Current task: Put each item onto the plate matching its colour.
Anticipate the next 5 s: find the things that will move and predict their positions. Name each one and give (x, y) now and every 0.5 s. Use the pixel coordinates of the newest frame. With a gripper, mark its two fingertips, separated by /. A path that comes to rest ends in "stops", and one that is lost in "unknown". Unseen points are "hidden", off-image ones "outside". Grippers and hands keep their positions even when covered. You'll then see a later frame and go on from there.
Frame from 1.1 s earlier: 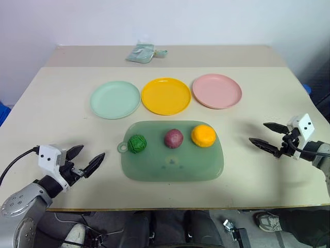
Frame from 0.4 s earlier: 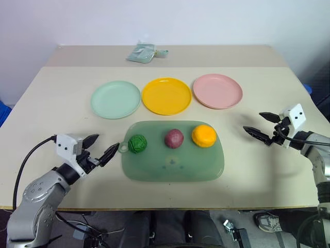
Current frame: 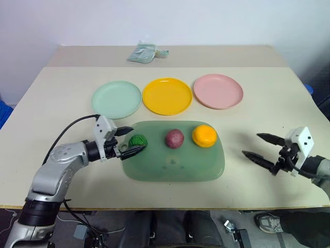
green cabbage-like ball: (137, 144) (130, 124) (117, 109) (106, 105) (104, 104) stops
purple round fruit: (174, 138) (176, 138) (175, 138) (174, 138) (183, 113) (200, 81) (215, 91) (217, 94) (216, 94) stops
yellow-orange fruit: (204, 136) (207, 136) hidden hidden (204, 135) (204, 135) (204, 135) (204, 136) (191, 122) (179, 108) (169, 96)
left gripper: (134, 129)/(146, 146) (130, 115)/(141, 128) (118, 104)/(133, 115) (110, 103)/(129, 115) (137, 128)/(149, 149) (143, 135)/(156, 156) (138, 131)/(155, 149) (141, 130)/(156, 148) (114, 130)/(132, 145) (87, 131)/(109, 141) (63, 134)/(88, 140)
right gripper: (256, 134)/(242, 151) (229, 136)/(215, 157) (206, 130)/(194, 152) (182, 126)/(171, 148) (187, 103)/(176, 118) (202, 73)/(191, 82) (211, 87)/(201, 98) (209, 127)/(201, 148) (221, 124)/(211, 143) (233, 121)/(221, 137) (244, 123)/(230, 138)

